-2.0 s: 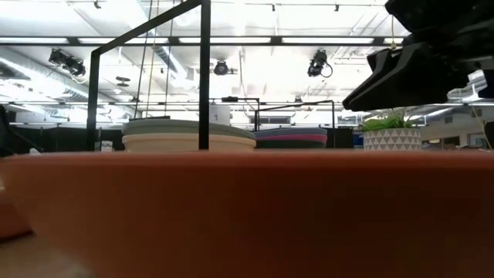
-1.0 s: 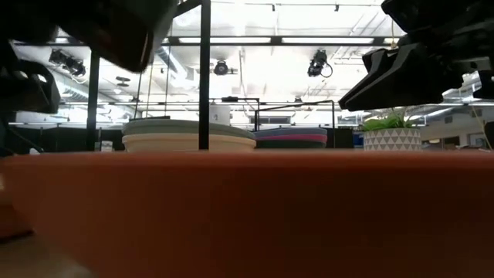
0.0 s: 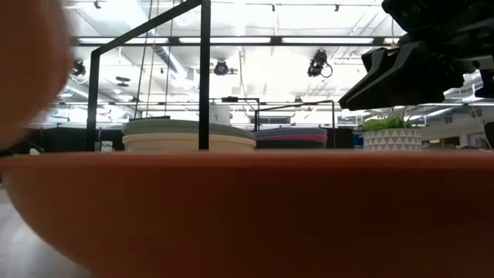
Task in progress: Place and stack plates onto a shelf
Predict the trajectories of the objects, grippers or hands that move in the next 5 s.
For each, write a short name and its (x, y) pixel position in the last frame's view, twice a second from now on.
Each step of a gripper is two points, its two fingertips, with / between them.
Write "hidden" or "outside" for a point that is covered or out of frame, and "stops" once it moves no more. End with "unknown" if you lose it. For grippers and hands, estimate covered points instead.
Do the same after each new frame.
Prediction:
terracotta plate: (9, 62) hidden (201, 67) (195, 93) (190, 121) (188, 130) stops
coral red plate: (274, 215) (274, 215) (274, 215) (274, 215) (274, 215) (274, 215) (279, 215) (288, 215) (340, 204) (372, 198) (372, 198)
robot's left gripper: outside outside (234, 8)/(234, 7) (191, 74)/(191, 73) (202, 71)/(202, 61) outside (121, 56)/(26, 25) (127, 170)/(39, 191) (157, 183)/(150, 186) (273, 150)/(249, 162) (296, 2)/outside
robot's right gripper: (347, 106)/(341, 105) (350, 107)/(343, 106) (352, 106)/(345, 106) (353, 108)/(346, 108) (355, 110)/(348, 110) (364, 122)/(356, 120) (380, 99)/(371, 98) (380, 98)/(371, 97) (387, 95)/(377, 95) (452, 113)/(428, 114) outside/(492, 153)

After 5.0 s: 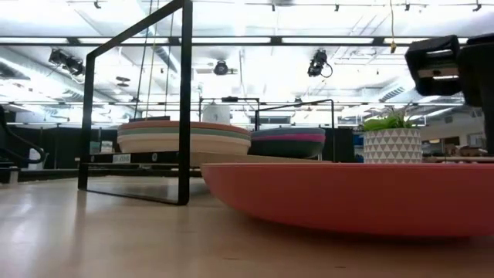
coral red plate: (372, 198) (374, 198) (366, 187) (360, 141) (329, 83) (274, 89) (283, 123) (286, 134) stops
robot's left gripper: (296, 2)/outside outside (250, 29)/(250, 29) (196, 3)/(196, 2) outside outside outside outside outside (162, 0)/outside outside
robot's right gripper: outside/(492, 153) outside outside/(482, 201) (485, 154)/(481, 154) (390, 43)/(387, 43) (301, 82)/(299, 81) (294, 110)/(291, 109) (326, 72)/(313, 76) (474, 119)/(440, 123) outside outside

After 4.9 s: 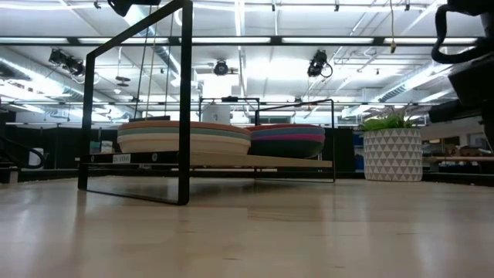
beige plate with label: hidden hidden hidden (419, 30) (391, 19) (364, 8) (342, 2) hidden (253, 6) (242, 12) (242, 13)
wooden shelf with black frame: (207, 139) (207, 139) (208, 139) (209, 139) (214, 139) stops
robot's left gripper: outside outside outside outside/(287, 4) outside outside outside outside outside outside outside
robot's right gripper: outside outside (446, 95)/(446, 95) (410, 86)/(410, 86) (393, 78)/(393, 78) (361, 45)/(361, 45) (348, 15)/(347, 27) outside outside outside outside

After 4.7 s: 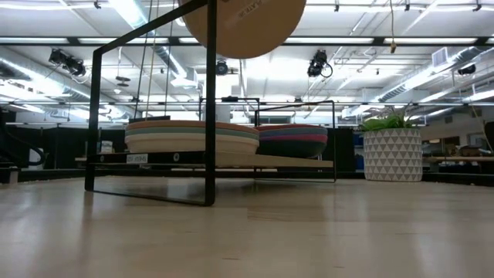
beige plate with label: (242, 14) (242, 13) (246, 18) (259, 42) (239, 48) (219, 76) (198, 106) (195, 114) (193, 123) stops
robot's left gripper: outside outside outside outside outside outside outside outside outside outside (128, 15)/(122, 3)
robot's right gripper: outside outside (275, 6)/outside (287, 40)/(281, 33) (274, 59)/(270, 49) (253, 77)/(250, 67) (229, 113)/(225, 98) (256, 121)/(242, 96) (275, 86)/(267, 66) (342, 73)/(336, 67) (380, 65)/(371, 66)

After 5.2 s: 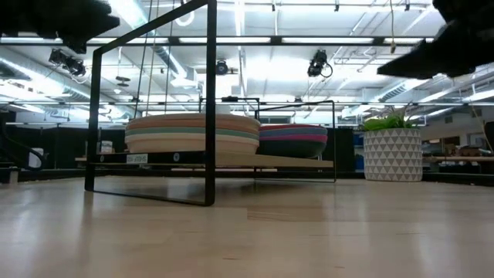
robot's left gripper: (121, 17)/(112, 4) (112, 40)/(107, 35) (97, 35)/(89, 28) (89, 25)/(78, 17) stops
robot's right gripper: (384, 66)/(377, 69) (381, 78)/(377, 83) (372, 78)/(369, 82) (365, 78)/(365, 82) stops

